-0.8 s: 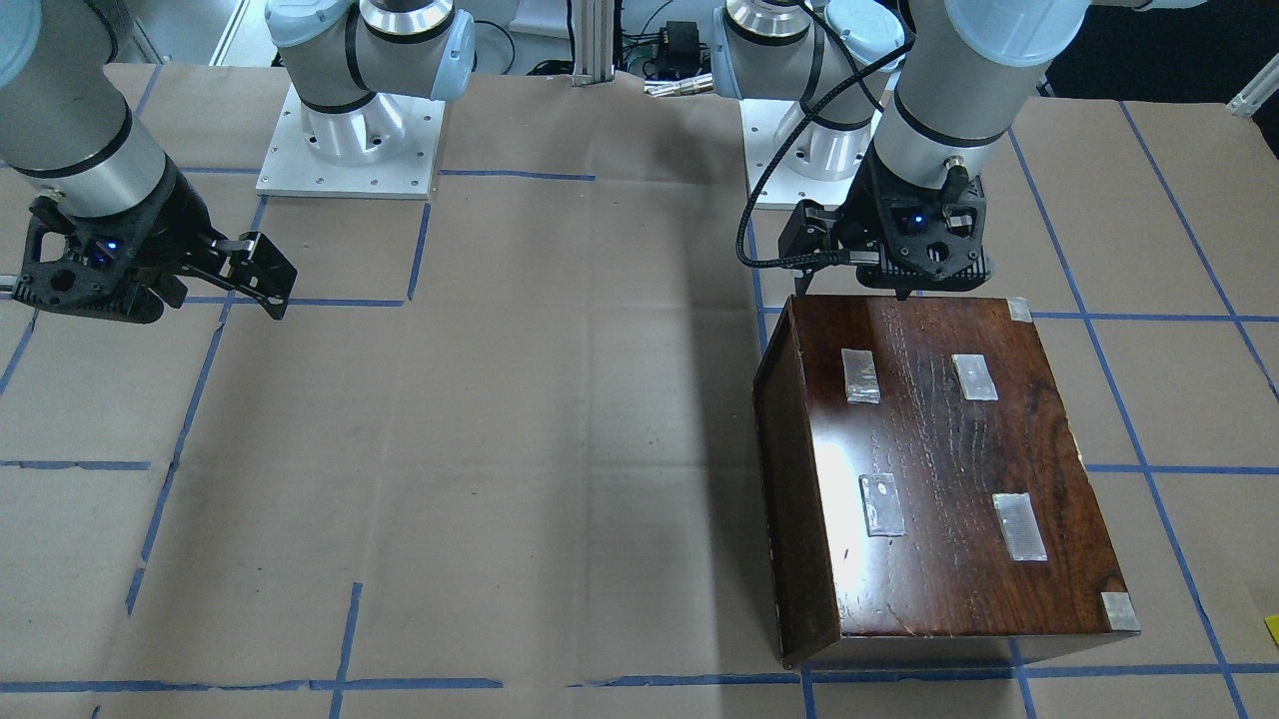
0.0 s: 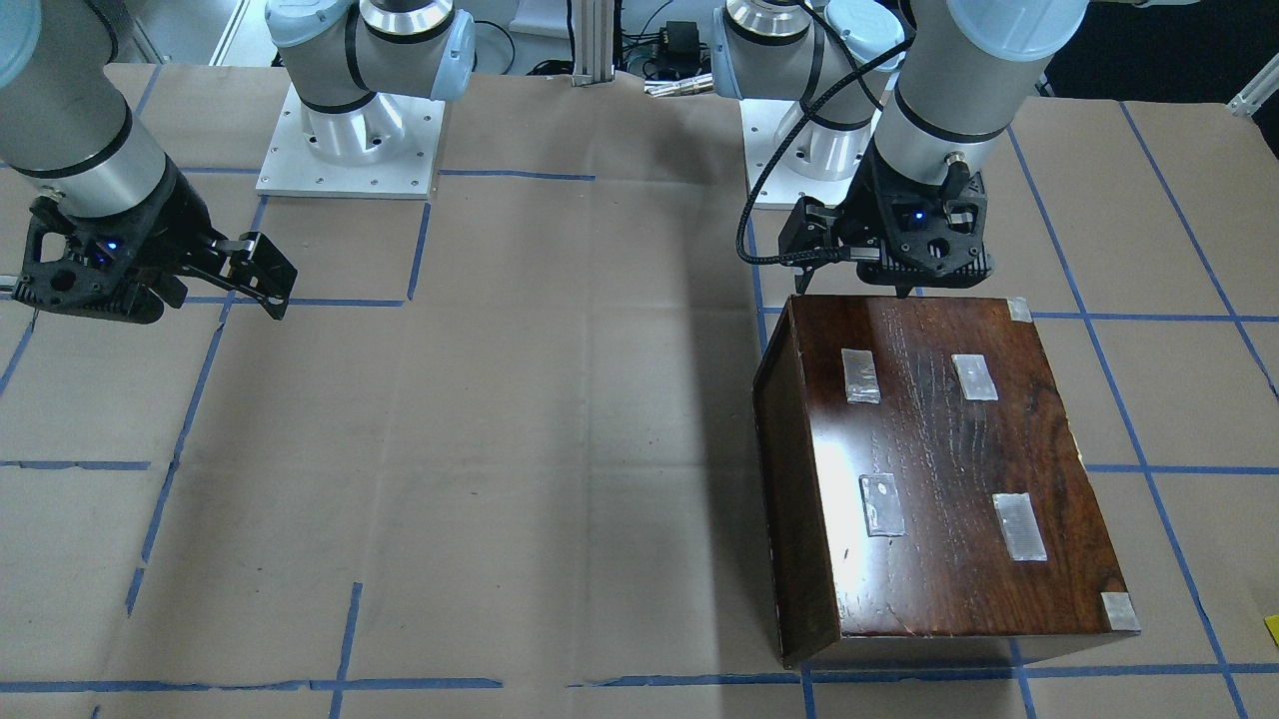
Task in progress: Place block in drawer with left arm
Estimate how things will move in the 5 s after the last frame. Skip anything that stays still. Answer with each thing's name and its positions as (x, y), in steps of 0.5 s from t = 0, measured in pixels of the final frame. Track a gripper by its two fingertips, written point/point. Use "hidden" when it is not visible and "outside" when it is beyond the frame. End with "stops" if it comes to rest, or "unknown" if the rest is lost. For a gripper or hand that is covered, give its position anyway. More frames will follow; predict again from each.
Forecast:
robot's left gripper: (894, 291)/(804, 286) (896, 294)/(805, 289) (954, 309)/(859, 307) (1058, 333)/(967, 337) (1138, 342)/(1051, 348) (1176, 341)/(1094, 346) (1190, 346)/(1112, 348) (1198, 360)/(1133, 358) (1184, 381)/(1125, 373) (1156, 399)/(1099, 386) (1128, 412)/(1075, 399)

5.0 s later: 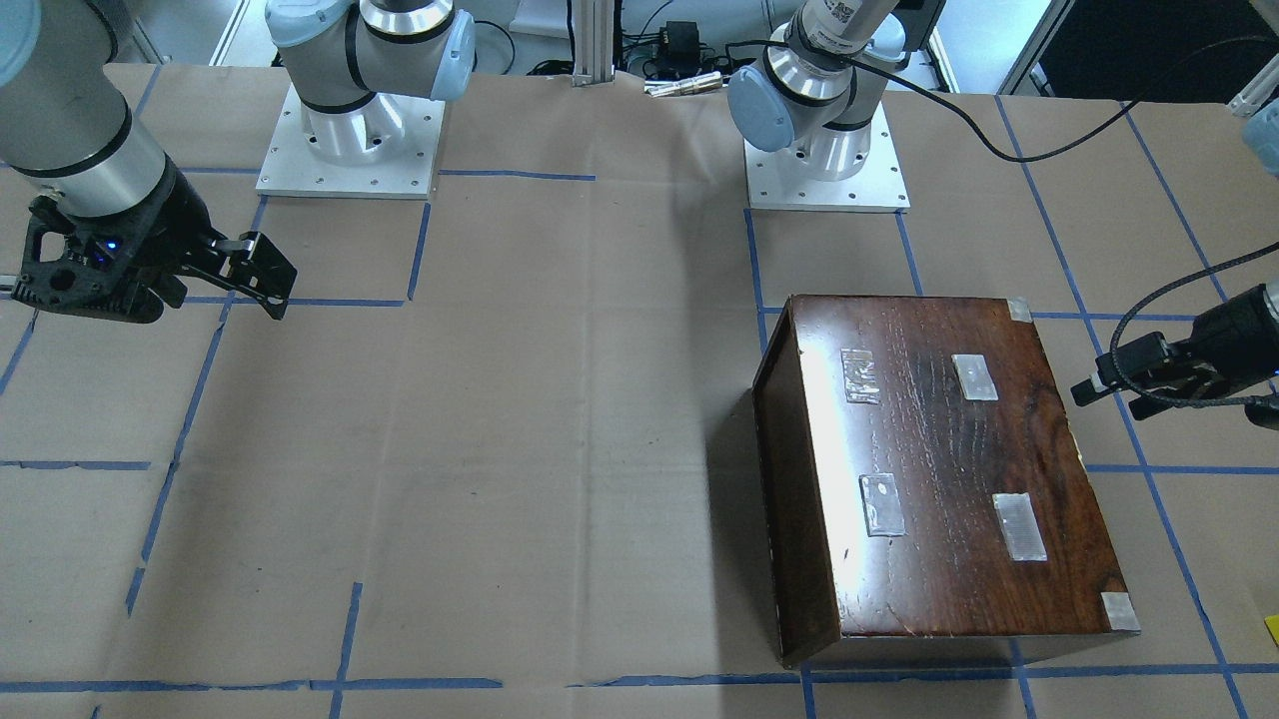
wooden drawer with white handle: hidden hidden hidden hidden hidden hidden (959, 473) (972, 473) (987, 473) (1003, 473) (1021, 473)
robot's left gripper: (1129, 412)/(1075, 398) (1121, 427)/(1068, 413) (1118, 447)/(1063, 432) (1116, 461)/(1062, 447) (1109, 474)/(1054, 459) (1119, 475)/(1062, 460) (1127, 474)/(1070, 460) (1143, 471)/(1087, 459) (1159, 475)/(1103, 463) (1181, 468)/(1127, 458) (1200, 470)/(1144, 460)

